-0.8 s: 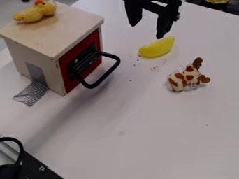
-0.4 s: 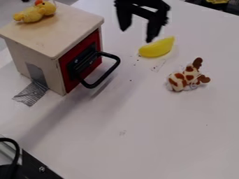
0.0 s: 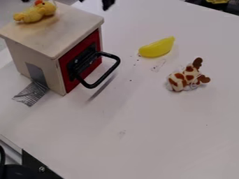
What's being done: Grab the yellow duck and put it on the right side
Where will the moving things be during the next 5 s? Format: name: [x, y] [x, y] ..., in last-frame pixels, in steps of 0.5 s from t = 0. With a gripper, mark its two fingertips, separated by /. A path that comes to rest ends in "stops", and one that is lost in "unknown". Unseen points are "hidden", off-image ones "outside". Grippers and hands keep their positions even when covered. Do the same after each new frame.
yellow plush duck: [35, 12] [35, 12] [36, 13] [37, 14] [68, 36] [107, 62] [138, 90] [153, 120] [154, 131] [155, 136] [156, 140]
black robot gripper: [81, 2]/[105, 10] [46, 1]/[68, 6] [27, 3]/[46, 8] [29, 11]/[45, 20] [62, 34]/[75, 43] [101, 60]/[113, 69] [133, 89]/[144, 98] [147, 114]/[162, 126] [142, 107]/[168, 128] [138, 103]/[169, 123] [135, 99]/[169, 118]

